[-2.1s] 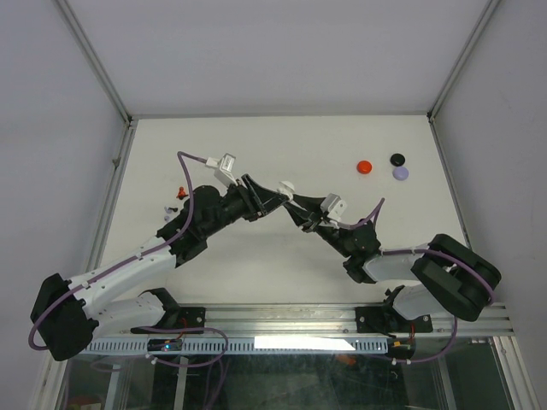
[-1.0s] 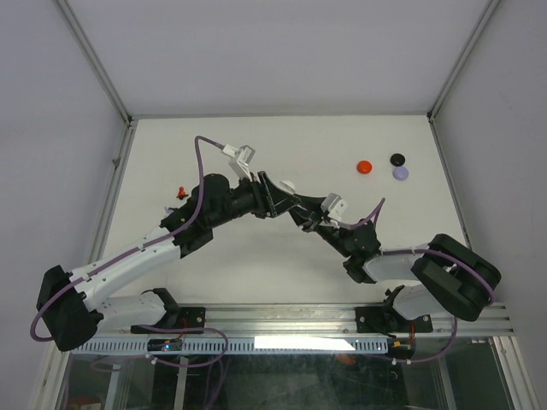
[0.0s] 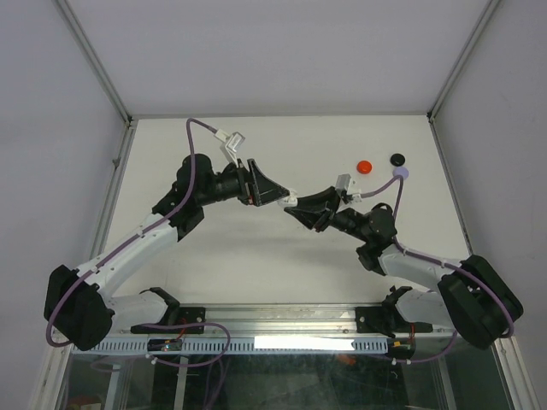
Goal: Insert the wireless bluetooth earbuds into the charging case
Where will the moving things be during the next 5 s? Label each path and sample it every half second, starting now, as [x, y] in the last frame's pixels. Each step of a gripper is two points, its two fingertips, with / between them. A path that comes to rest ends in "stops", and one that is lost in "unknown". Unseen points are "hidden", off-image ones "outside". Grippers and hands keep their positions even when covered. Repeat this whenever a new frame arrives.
white charging case: [288, 199] [284, 204] [289, 205] [314, 206] [337, 220] [347, 215] stops
robot's left gripper: [276, 188]/[289, 191] [284, 192]/[290, 196] [277, 189]/[288, 194] [221, 173]/[250, 174] [180, 178]/[211, 173] [176, 178]/[207, 172] [174, 177]/[206, 171] [176, 177]/[207, 172] [178, 178]/[209, 173] [185, 180]/[215, 176] [210, 186]/[236, 187]
robot's right gripper: [286, 205]/[288, 200] [282, 209]/[283, 204] [286, 209]/[288, 205] [313, 209]/[317, 209] [334, 222]/[338, 224] [341, 210]/[358, 218] [358, 179]/[378, 184] [359, 164]/[379, 168] [358, 165]/[374, 167] [352, 173]/[365, 174] [313, 180]/[325, 174]

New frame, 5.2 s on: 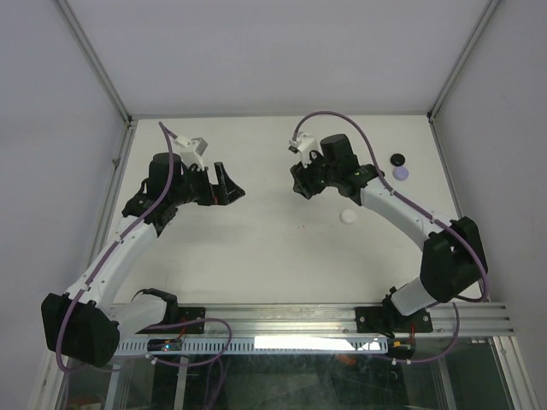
red charging case: hidden [273, 206] [270, 210] [269, 212] [264, 204] [262, 191] [265, 185] [268, 186] [270, 191] [271, 199] [272, 205]
robot's left gripper: [221, 191]/[244, 191] [245, 204]/[260, 202] [264, 211]/[272, 209] [269, 209]/[271, 209] [262, 204]/[264, 204] [258, 189]/[260, 190] [261, 184]/[262, 185] [264, 185]/[265, 186] [263, 189]/[268, 195] [262, 192]/[269, 204] [269, 201]/[272, 208]
robot's right gripper: [296, 188]/[305, 178] [276, 208]/[277, 191] [269, 219]/[267, 202] [269, 220]/[266, 203] [276, 215]/[278, 190] [272, 206]/[282, 191] [268, 192]/[273, 182] [266, 190]/[267, 186] [271, 196]/[271, 192] [273, 201]/[273, 196] [275, 208]/[275, 204]

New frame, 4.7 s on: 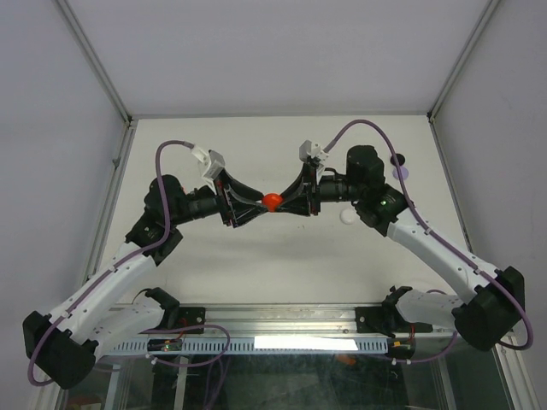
robot's left gripper: [264, 195]/[269, 206] [270, 205]/[271, 209] [267, 205]/[269, 209] [267, 202]/[268, 206] [265, 201]/[266, 205] [264, 200]/[265, 205] [259, 195]/[267, 219] [264, 194]/[272, 215] [262, 191]/[273, 210] [259, 186]/[272, 203] [244, 178]/[265, 189]
robot's right gripper: [275, 206]/[275, 202] [275, 211]/[275, 207] [278, 219]/[278, 206] [272, 215]/[273, 203] [267, 208]/[268, 199] [266, 206]/[266, 201] [269, 212]/[269, 207] [269, 217]/[269, 212] [270, 217]/[270, 211] [271, 221]/[271, 215] [279, 217]/[280, 212]

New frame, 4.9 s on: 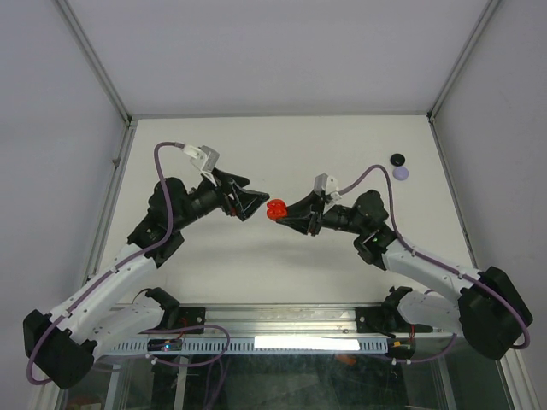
red charging case: [276, 210] [288, 214] [295, 212] [297, 212] [297, 212] [297, 213] [296, 212] [293, 210] [286, 206] [281, 201] [280, 195]
red earbud: hidden hidden [181, 190] [181, 190] [181, 190] [176, 192] [177, 188] [193, 179] [225, 180] [245, 180] [260, 183]
robot's left gripper: [248, 179]/[268, 193] [204, 173]/[231, 170] [172, 175]/[197, 169] [172, 190]/[188, 186] [177, 191]/[185, 189] [177, 190]/[180, 189] [174, 189]/[178, 188] [194, 171]/[197, 169] [225, 174]/[228, 173] [246, 173]/[248, 173] [260, 176]/[262, 176]
robot's right gripper: [277, 217]/[278, 212] [288, 221]/[290, 217] [295, 219]/[297, 214] [296, 218]/[298, 214] [296, 219]/[298, 215] [296, 219]/[299, 215] [296, 219]/[299, 215] [292, 219]/[295, 215] [287, 213]/[289, 209] [279, 208]/[282, 203] [277, 201]/[281, 197]

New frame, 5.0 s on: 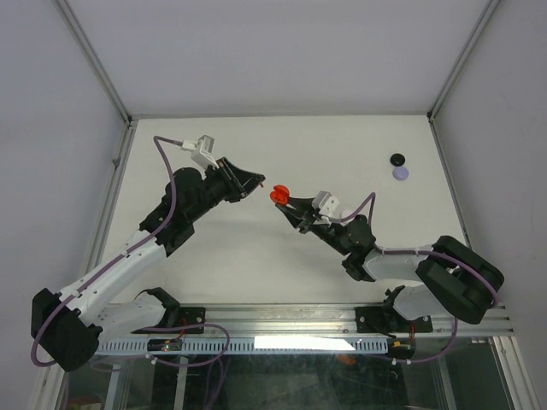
red charging case: [279, 195] [283, 190] [283, 190] [284, 190] [284, 190] [285, 191] [290, 193] [294, 200] [297, 203] stops
red earbud: [262, 184] [271, 188] [279, 189] hidden hidden hidden hidden hidden hidden hidden hidden
robot's left gripper: [261, 177]/[263, 176] [270, 182]/[272, 181] [276, 181]/[278, 180] [278, 184]/[280, 183] [278, 187]/[282, 186] [273, 189]/[285, 187] [262, 183]/[278, 181] [212, 175]/[226, 170] [174, 184]/[187, 180] [171, 188]/[182, 186] [175, 193]/[185, 191]
robot's right gripper: [278, 201]/[281, 197] [280, 196]/[284, 192] [280, 196]/[284, 192] [280, 195]/[284, 191] [280, 196]/[284, 192] [281, 197]/[285, 193] [286, 198]/[290, 195] [292, 206]/[296, 202] [295, 209]/[298, 206] stops

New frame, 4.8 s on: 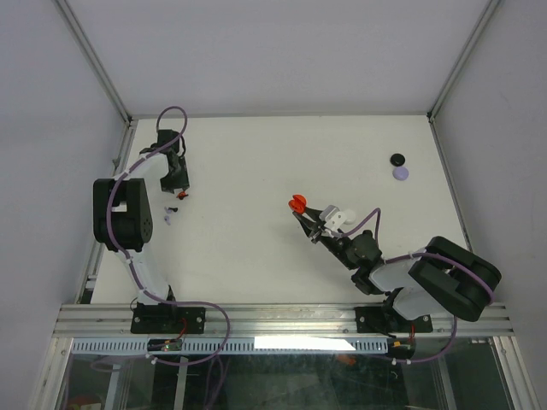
red charging case: [297, 204] [297, 206] [297, 206] [297, 206] [295, 204] [295, 199] [292, 194] [288, 192] stops
red earbud: [180, 195] [180, 195] [179, 194] [177, 194] [175, 189] hidden [222, 179] hidden hidden hidden hidden
robot's left gripper: [174, 191]/[183, 190] [176, 196]/[185, 194] [173, 196]/[181, 194] [176, 194]/[180, 193] [173, 193]/[176, 192] [183, 170]/[186, 170] [218, 171]/[221, 170] [258, 179]/[260, 179] [278, 184]/[281, 185] stops
robot's right gripper: [295, 210]/[299, 206] [295, 211]/[299, 208] [294, 212]/[298, 208] [294, 212]/[298, 209] [294, 211]/[298, 208] [292, 205]/[296, 202] [289, 201]/[292, 197] [282, 199]/[285, 195] stops

